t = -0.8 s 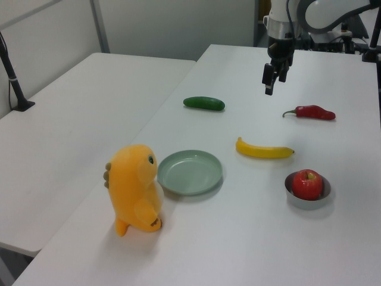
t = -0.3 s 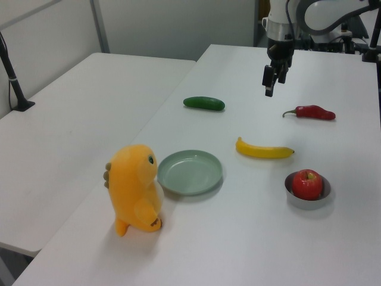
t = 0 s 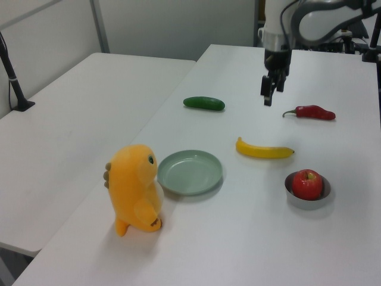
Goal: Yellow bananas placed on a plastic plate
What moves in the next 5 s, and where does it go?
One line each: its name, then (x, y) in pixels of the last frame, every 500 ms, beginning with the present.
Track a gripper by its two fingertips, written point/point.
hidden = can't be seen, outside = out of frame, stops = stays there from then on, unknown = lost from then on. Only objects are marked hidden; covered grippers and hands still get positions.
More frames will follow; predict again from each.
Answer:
yellow banana: (263, 151) (263, 151) (263, 151) (262, 152) (255, 146) (232, 150) (212, 154) (199, 163) (193, 170) stops
gripper: (280, 94)/(268, 107) (268, 127)/(258, 142) (265, 146)/(256, 163) (260, 158)/(258, 164) (253, 150)/(251, 156) (233, 137)/(229, 141) (205, 159)/(200, 163) (196, 160)/(187, 164) (202, 155)/(182, 164) (224, 132)/(210, 148) (269, 121)/(266, 140)

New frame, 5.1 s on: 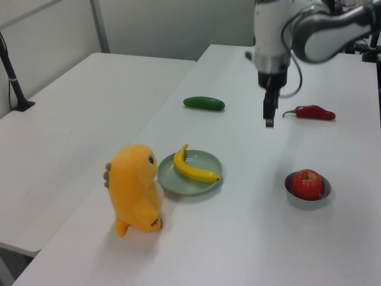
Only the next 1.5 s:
gripper: (274, 110)/(270, 128) (283, 75)/(272, 84) (280, 87)/(270, 99) (279, 88)/(270, 101)

